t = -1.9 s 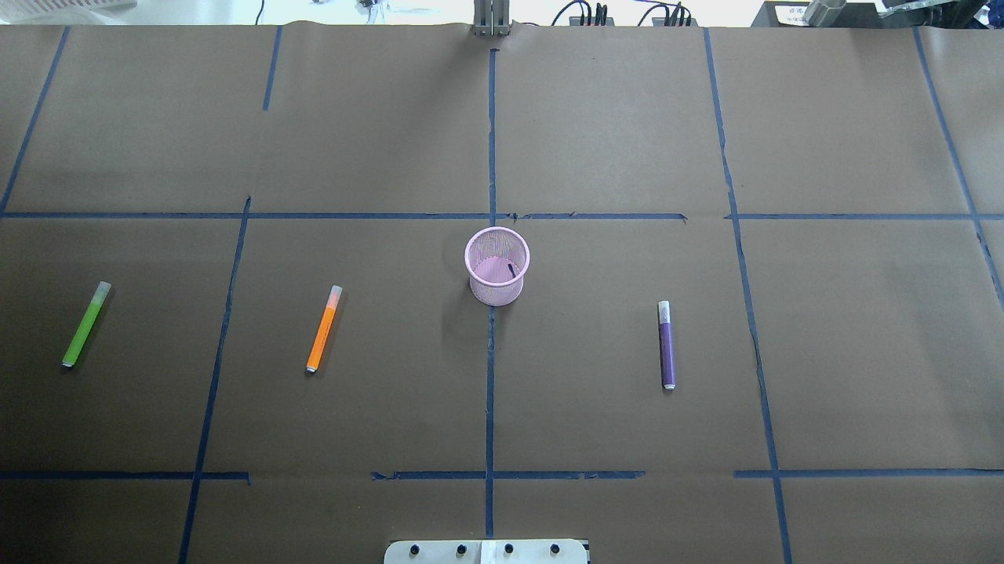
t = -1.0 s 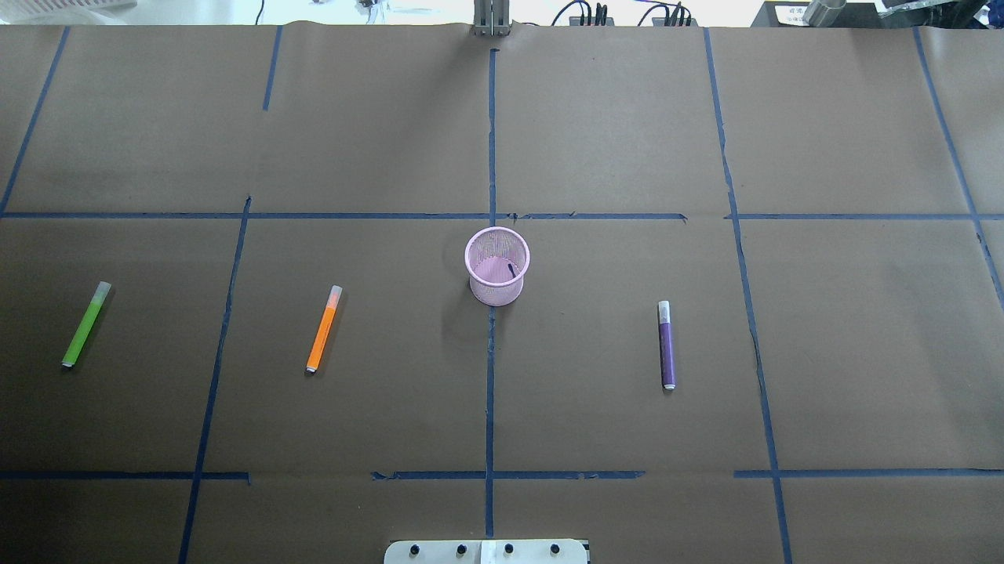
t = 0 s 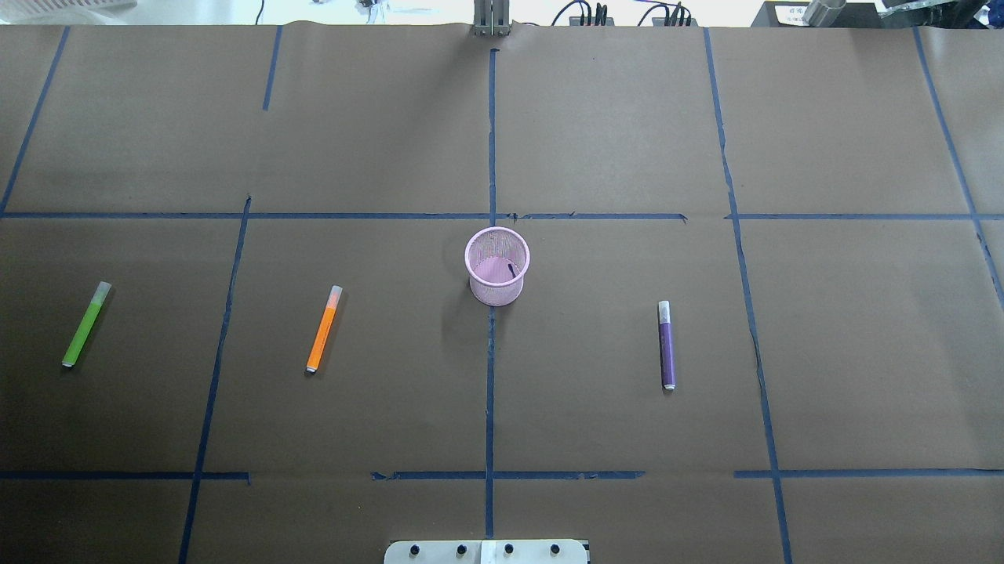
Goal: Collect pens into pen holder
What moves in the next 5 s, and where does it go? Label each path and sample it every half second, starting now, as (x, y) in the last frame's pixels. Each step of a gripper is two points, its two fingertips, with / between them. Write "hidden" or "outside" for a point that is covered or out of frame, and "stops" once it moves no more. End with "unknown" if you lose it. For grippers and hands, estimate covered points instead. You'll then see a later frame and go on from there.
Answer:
robot's left gripper: outside outside outside/(48, 213) (28, 211)/(78, 229) (31, 216)/(81, 234) (31, 218)/(81, 236) (41, 231)/(90, 249) (50, 257)/(98, 277) (66, 272)/(111, 293) (73, 277)/(118, 298) (74, 280)/(118, 301)

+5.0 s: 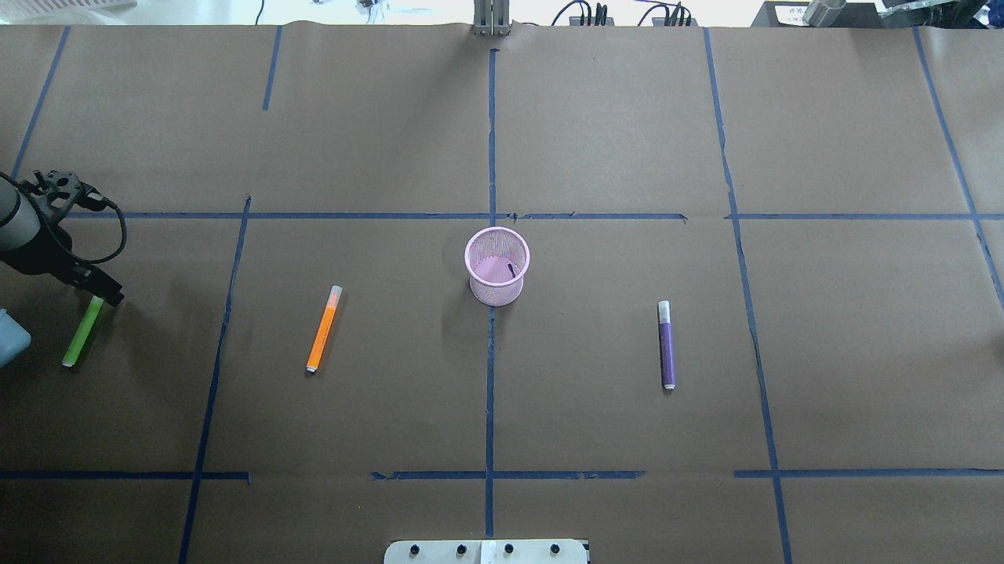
green pen: (86, 324) (86, 324) (80, 323) (80, 321) (111, 251) (176, 172) (278, 132) (398, 146) (485, 183) (504, 215) (498, 234)
robot's left gripper: (74, 280)/(118, 301) (82, 283)/(118, 299) (101, 290)/(109, 293) (103, 286)/(111, 290) (113, 228)/(122, 232) (197, 128)/(206, 131) (282, 84)/(292, 87) (412, 110)/(422, 111) (494, 145)/(505, 146) (502, 182)/(512, 184) (495, 195)/(505, 197)

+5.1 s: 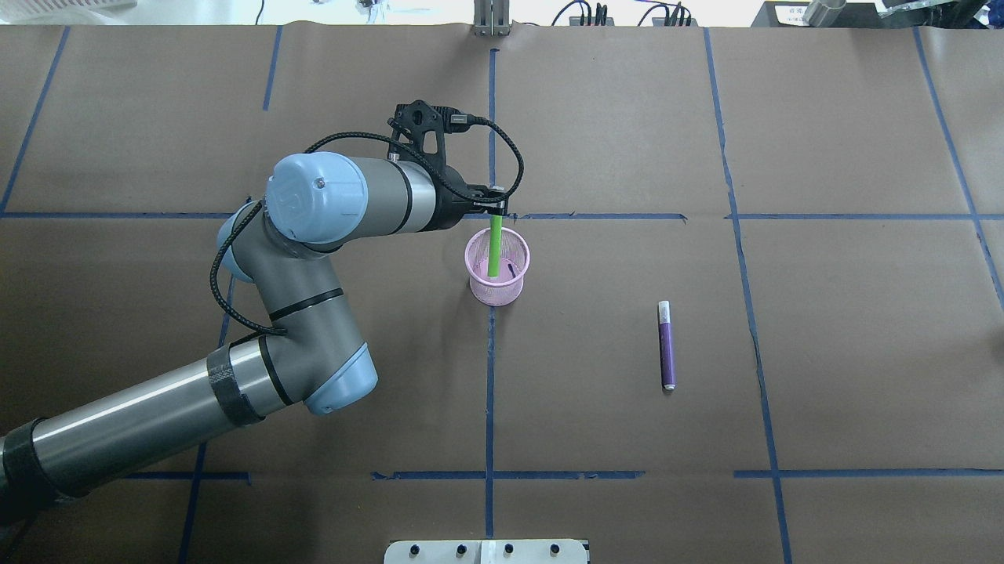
green pen: (496, 237) (503, 251) stops
yellow pen: hidden hidden hidden hidden hidden hidden hidden (998, 166) (880, 152) (789, 146) (705, 154)
robot's left gripper: (495, 196)/(505, 198) (475, 193)/(523, 200) (451, 174)/(507, 179) (409, 154)/(466, 154) (387, 149)/(444, 147) (324, 141)/(383, 141) (280, 172)/(337, 182) (286, 227)/(341, 243) (296, 264)/(349, 282) (295, 285)/(347, 303) (304, 306)/(354, 325)
robot's right gripper: outside outside outside outside outside outside outside (993, 166)/(1002, 162) (865, 129)/(875, 125) (772, 127)/(782, 124) (680, 127)/(691, 124)

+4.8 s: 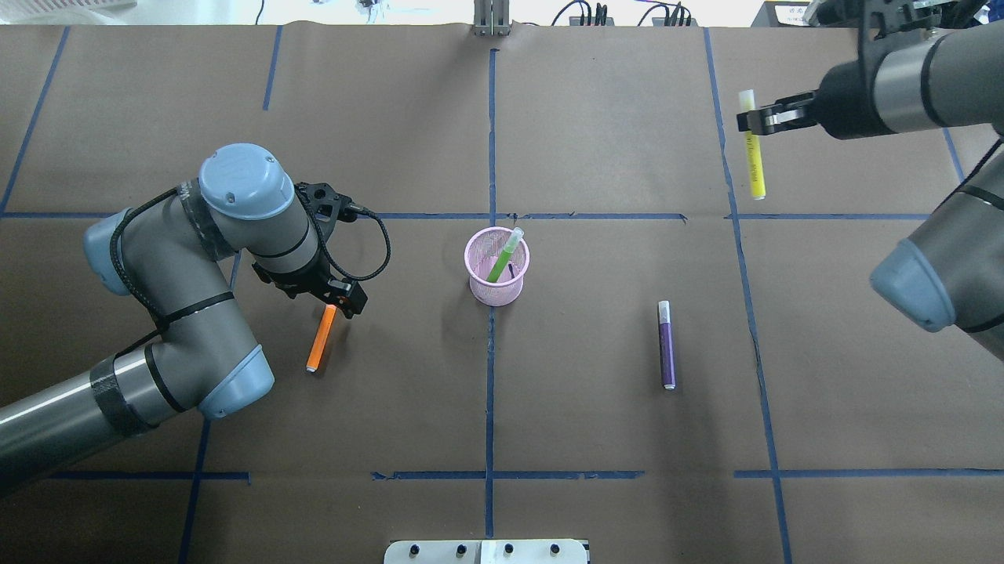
yellow pen: (753, 144) (640, 167) (563, 183) (519, 183) (499, 193) (490, 220) (491, 233) (488, 243) stops
robot's left gripper: (300, 296)/(351, 315) (307, 314)/(357, 333) (310, 315)/(360, 334) (311, 313)/(361, 333) (312, 313)/(362, 333) (312, 314)/(362, 334) (312, 314)/(363, 334) (312, 314)/(362, 334) (318, 318)/(357, 333) (330, 322)/(347, 329) (333, 313)/(342, 317)
robot's right gripper: (723, 123)/(733, 120) (623, 144)/(634, 141) (540, 164)/(551, 160) (500, 159)/(512, 156) (488, 167)/(499, 165) (478, 200)/(489, 197) (480, 214)/(492, 211) (463, 208)/(512, 196) (494, 147)/(556, 137) (546, 106)/(610, 101) (555, 106)/(618, 101)

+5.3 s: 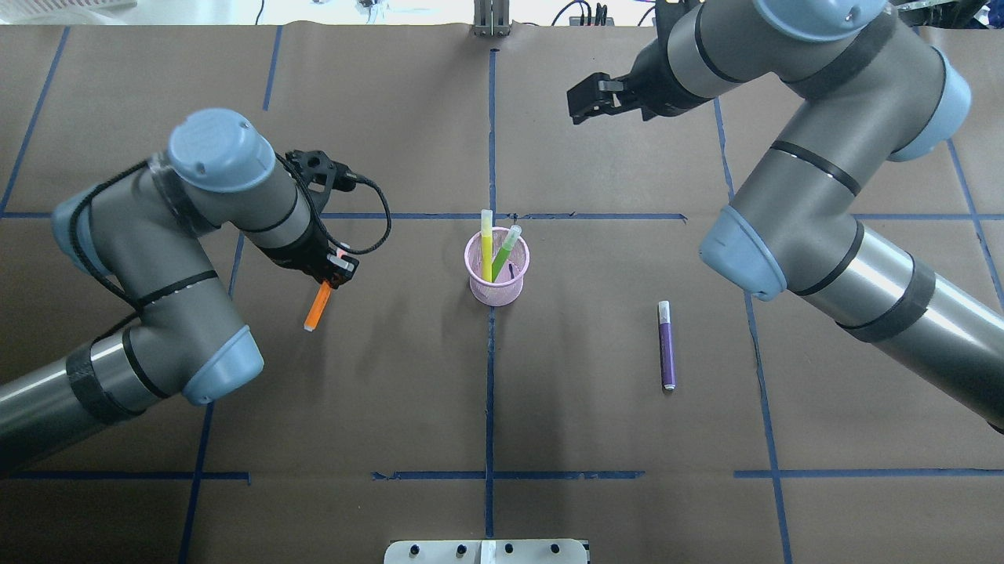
orange pen: (325, 291) (335, 235) (365, 190) (389, 160) (409, 137) (427, 141) (450, 148) (462, 153) (468, 163) (470, 177) (482, 200)
robot's left gripper: (328, 283)/(338, 286) (338, 220)/(349, 223) (365, 179)/(377, 182) (396, 142)/(408, 143) (409, 127)/(421, 128) (437, 138)/(449, 138) (444, 137)/(456, 137) (459, 147)/(471, 147) (463, 159)/(475, 159) (469, 172)/(480, 173) (480, 195)/(491, 196)
robot's right gripper: (577, 119)/(640, 116) (628, 177)/(691, 178) (634, 235)/(700, 237) (634, 281)/(696, 278) (639, 287)/(695, 284) (643, 294)/(701, 294) (640, 331)/(698, 333) (638, 343)/(694, 345) (637, 336)/(693, 337) stops

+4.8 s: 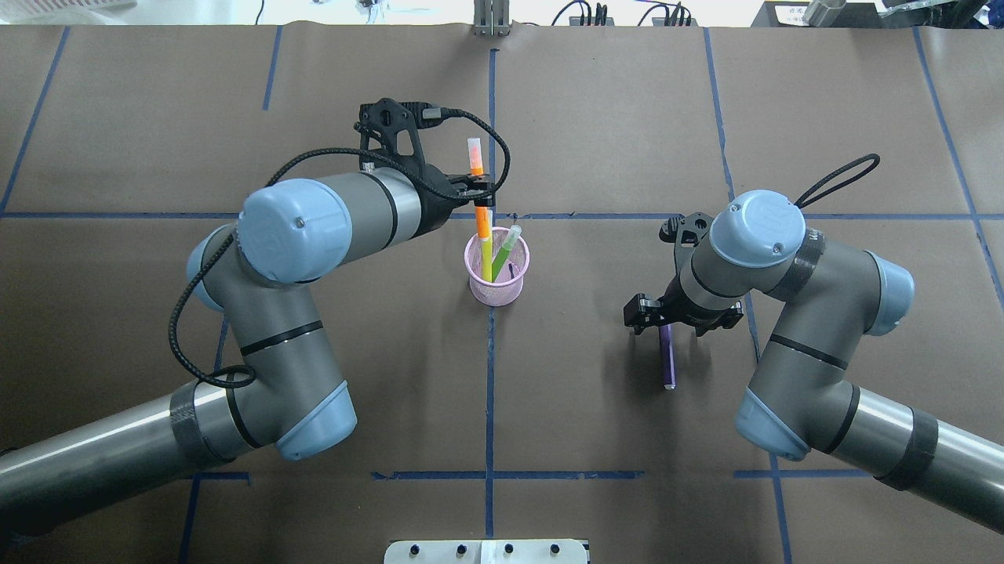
orange pen: (480, 188) (485, 215) (485, 221) (488, 266) stops
purple pen: (667, 345) (667, 345) (667, 345) (667, 345) (667, 345) (667, 345) (668, 341) (669, 332) (668, 305) (663, 260) (673, 179)
robot's left gripper: (477, 184)/(488, 184) (482, 208)/(493, 208) (480, 213)/(495, 214) (462, 211)/(513, 215) (446, 189)/(505, 192) (368, 134)/(430, 129) (281, 75)/(345, 65) (150, 30)/(211, 21) outside/(44, 34) outside outside
robot's right gripper: (637, 330)/(693, 331) (635, 328)/(691, 330) (634, 327)/(690, 329) (634, 327)/(690, 328) (632, 324)/(688, 326) (643, 326)/(676, 327) (654, 324)/(669, 325) (660, 311)/(670, 312) (657, 288)/(668, 289) (650, 244)/(661, 244) (663, 149)/(675, 148)

